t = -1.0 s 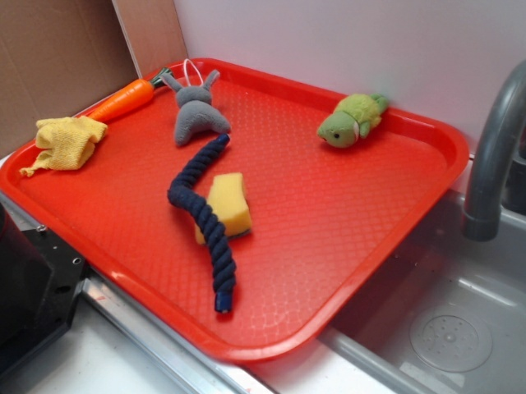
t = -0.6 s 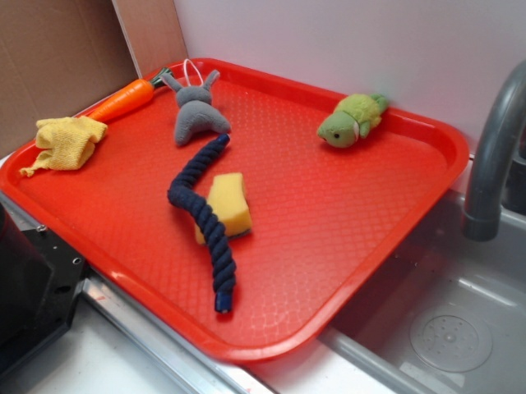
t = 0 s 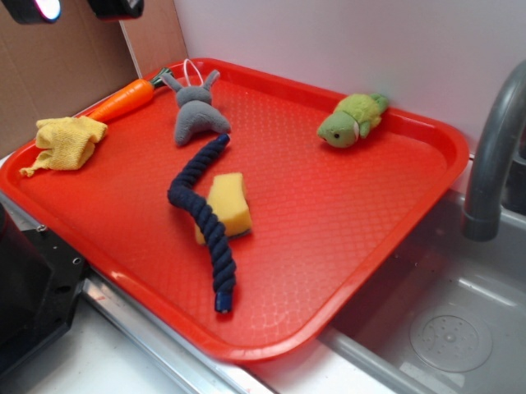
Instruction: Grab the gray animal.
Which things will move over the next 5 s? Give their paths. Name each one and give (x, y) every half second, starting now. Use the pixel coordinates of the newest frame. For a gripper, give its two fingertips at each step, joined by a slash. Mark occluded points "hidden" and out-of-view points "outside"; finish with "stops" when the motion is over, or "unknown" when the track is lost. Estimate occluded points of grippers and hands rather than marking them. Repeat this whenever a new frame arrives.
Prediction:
gray plush bunny: (197, 112) (197, 112) (197, 112) (200, 109) (212, 96) stops
robot's right gripper: (65, 25)/(131, 21) (68, 26)/(134, 23) (170, 75)/(230, 70) (144, 117)/(204, 111) (196, 129)/(250, 128) (190, 109)/(230, 107) (185, 17)/(203, 16) outside (146, 16)/(195, 18) (151, 56)/(212, 54) (158, 66)/(217, 61)

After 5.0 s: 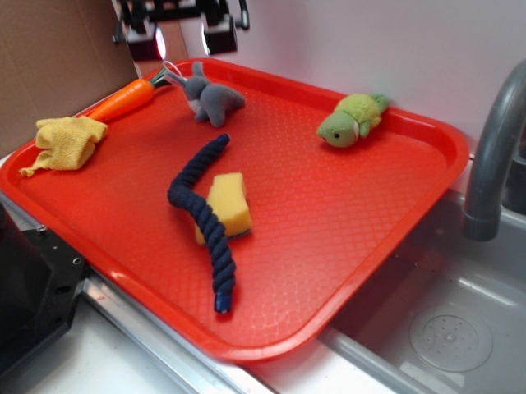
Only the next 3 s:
gray plush bunny: (210, 97) (211, 94) (211, 92) (211, 92) (212, 89) (213, 84) (192, 61)
robot's right gripper: (158, 66)/(217, 61) (169, 117)/(224, 108) (166, 129)/(221, 122) (167, 127)/(222, 120) (188, 90)/(242, 79) (209, 100)/(258, 90) (197, 97)/(228, 90)

